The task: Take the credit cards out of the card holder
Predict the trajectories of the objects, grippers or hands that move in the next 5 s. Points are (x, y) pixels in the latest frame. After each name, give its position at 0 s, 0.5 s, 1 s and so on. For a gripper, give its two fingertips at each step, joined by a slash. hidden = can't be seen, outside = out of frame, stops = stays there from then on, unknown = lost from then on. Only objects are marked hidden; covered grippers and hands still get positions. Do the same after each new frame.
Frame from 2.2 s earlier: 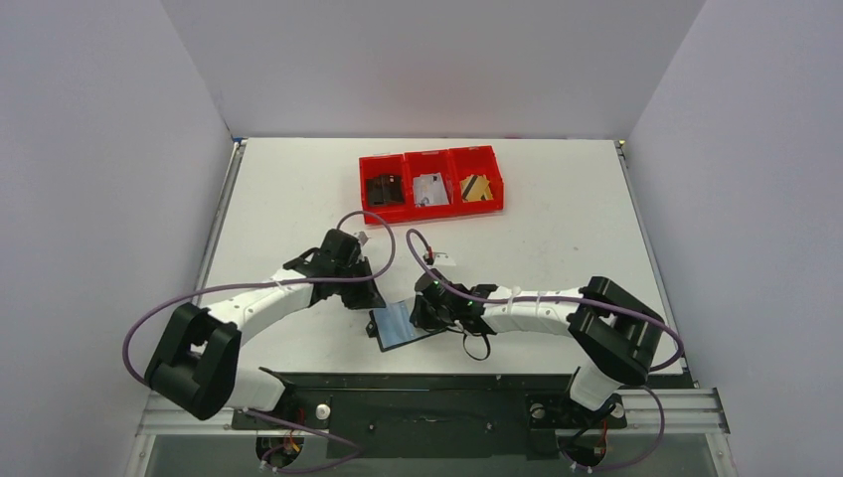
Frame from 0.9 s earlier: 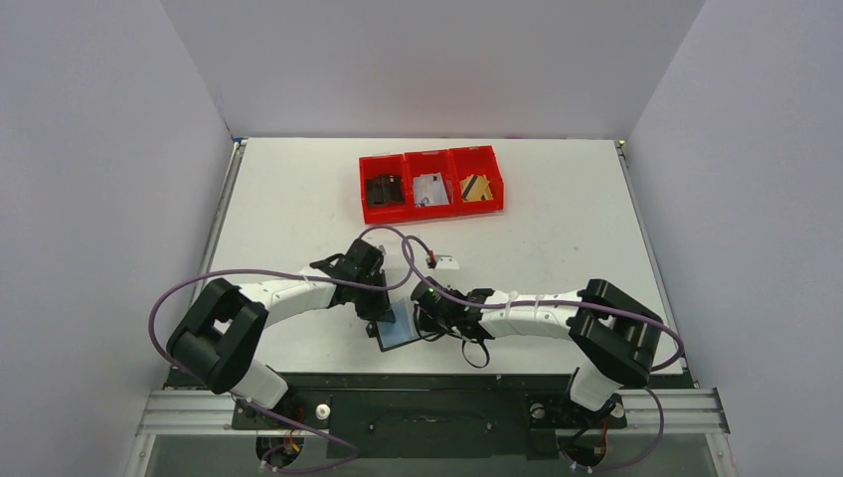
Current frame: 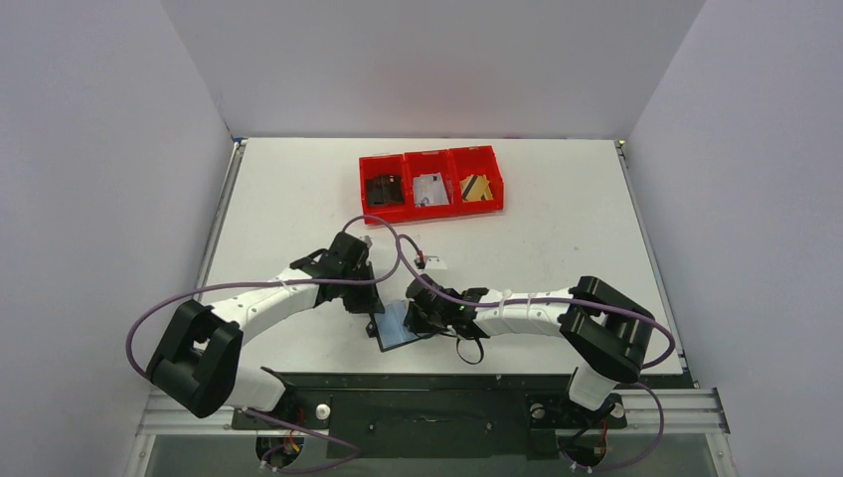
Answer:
robot's left gripper: (383, 310)/(383, 310) (396, 304)/(396, 304) (393, 312)/(393, 312) (391, 308)/(391, 308) (375, 291)/(376, 291) (404, 308)/(407, 307) (407, 314)/(410, 313) (406, 318)/(409, 316) (408, 317)/(408, 317) (403, 317)/(403, 317) (400, 318)/(401, 318)
robot's right gripper: (405, 323)/(405, 323) (399, 321)/(399, 321) (405, 314)/(405, 314) (408, 316)/(408, 316) (400, 321)/(400, 321) (426, 307)/(433, 308) (428, 318)/(436, 318) (430, 320)/(430, 320) (429, 320)/(429, 320) stops

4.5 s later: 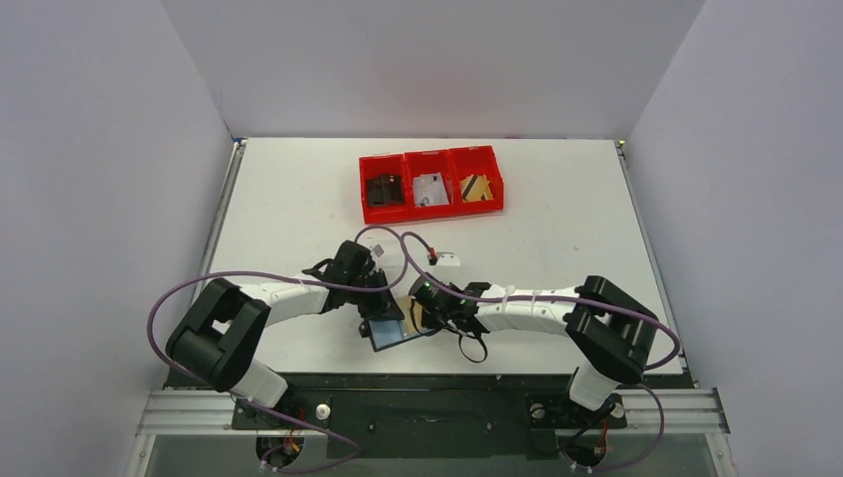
robot's left gripper: (403, 316)/(403, 316) (400, 318)/(401, 318) (399, 320)/(400, 320) (398, 320)/(398, 320) (390, 323)/(390, 323) (385, 327)/(385, 327) (390, 322)/(391, 322) (389, 326)/(390, 325) (391, 326)/(392, 325) (398, 314)/(398, 314) (394, 314)/(395, 313)

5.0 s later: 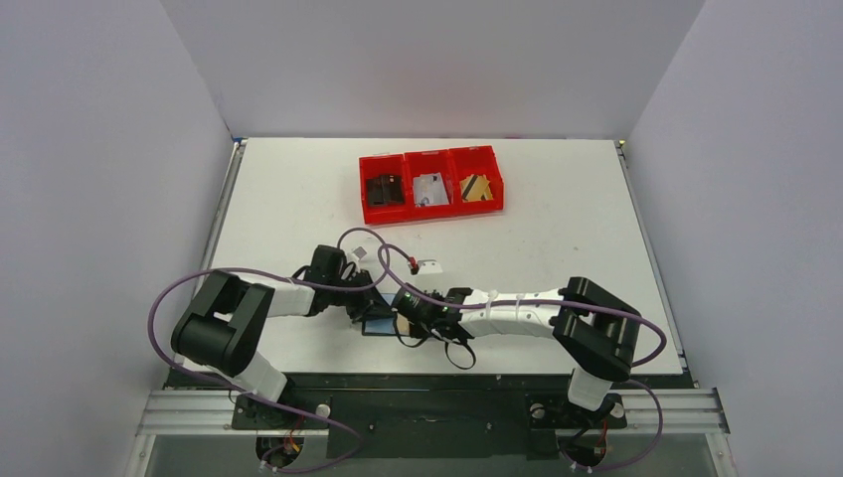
gold credit card: (407, 316) (407, 316) (407, 316) (407, 316) (406, 316) (406, 316) (406, 316) (404, 315) (399, 313) (392, 311) (386, 308)
robot's left gripper: (394, 314)/(395, 314) (394, 315)/(395, 315) (396, 318)/(397, 318) (396, 319)/(396, 319) (388, 319)/(388, 319) (391, 317)/(393, 316) (396, 319)/(397, 318) (393, 319)/(393, 319) (388, 317)/(388, 317) (379, 315)/(379, 315) (374, 307)/(374, 307)

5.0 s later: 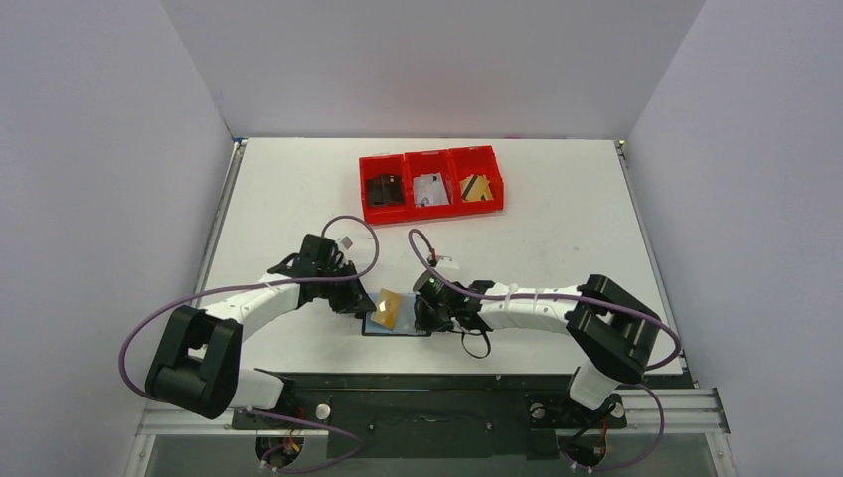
gold credit card: (386, 308) (384, 303) (381, 298) (385, 285) (400, 265) (412, 249) (416, 250) (418, 256) (431, 252) (461, 215) hidden
robot's left gripper: (375, 308)/(375, 308) (374, 300)/(374, 300) (371, 298)/(371, 298) (374, 285)/(374, 285) (392, 255)/(392, 255) (398, 252)/(398, 252) (403, 255)/(403, 255) (404, 264)/(406, 261) (399, 264)/(405, 257) (376, 267)/(389, 260) (371, 274)/(385, 269)
robot's right gripper: (417, 324)/(419, 324) (416, 305)/(437, 309) (425, 290)/(446, 296) (418, 283)/(435, 291) (413, 263)/(423, 270) (412, 259)/(417, 264) (415, 257)/(415, 257) (418, 261)/(418, 261) (427, 261)/(427, 261) (457, 229)/(457, 229) (501, 188)/(501, 188)

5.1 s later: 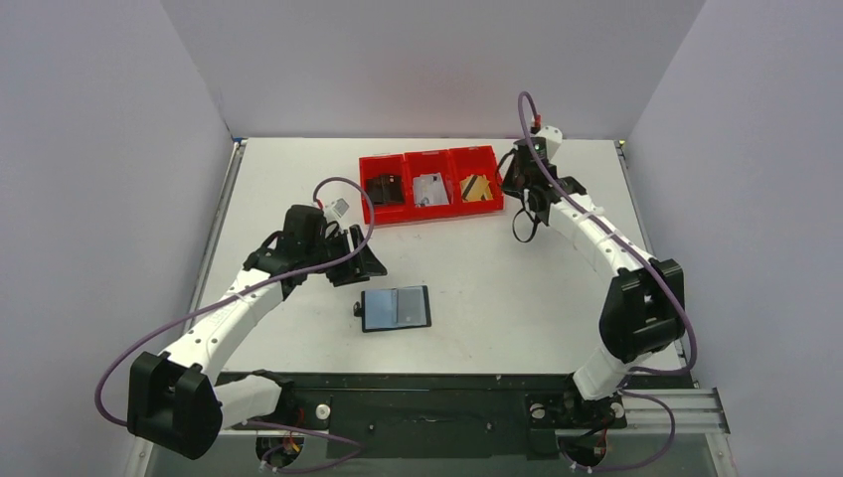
black card holder with blue sleeves: (395, 308) (395, 308) (395, 308) (395, 308) (395, 308) (395, 308) (396, 308) (418, 315) stops
robot's left gripper: (371, 276)/(385, 271) (369, 279)/(383, 275) (368, 282)/(382, 277) (367, 283)/(381, 277) (370, 283)/(385, 279) (381, 302)/(395, 299) (391, 307)/(399, 305) (417, 312)/(420, 311) (409, 307)/(412, 306) (398, 322)/(398, 322) (399, 322)/(399, 322)
robot's right gripper: (507, 181)/(507, 181) (490, 167)/(490, 167) (474, 170)/(474, 170) (468, 168)/(477, 173) (479, 169)/(489, 175) (476, 235)/(488, 240) (454, 277)/(464, 281) (456, 286)/(466, 289) (448, 304)/(452, 305) (443, 315)/(443, 315) (433, 316)/(433, 316)

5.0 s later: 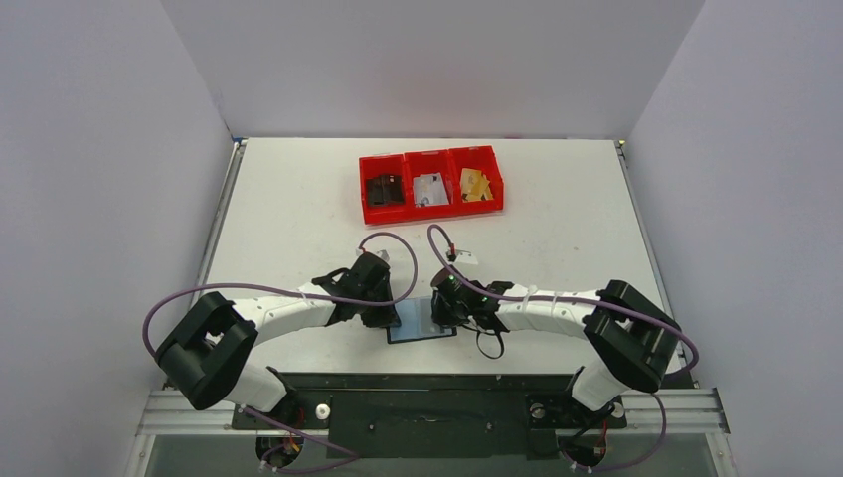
robot's left gripper: (399, 322)/(399, 322) (400, 322)/(400, 322) (404, 319)/(404, 319) (410, 321)/(410, 321) (413, 319)/(413, 319) (412, 319)/(412, 319) (404, 318)/(404, 318) (393, 294)/(394, 294) (419, 310)/(422, 310) (424, 315)/(426, 314) (420, 319)/(422, 318)
robot's right gripper: (433, 316)/(433, 316) (418, 316)/(418, 316) (411, 318)/(411, 318) (411, 318)/(411, 318) (417, 317)/(417, 317) (426, 311)/(428, 311) (423, 313)/(423, 313) (413, 310)/(413, 310) (434, 311)/(437, 312) (438, 313)/(441, 313) (442, 312)/(445, 313)

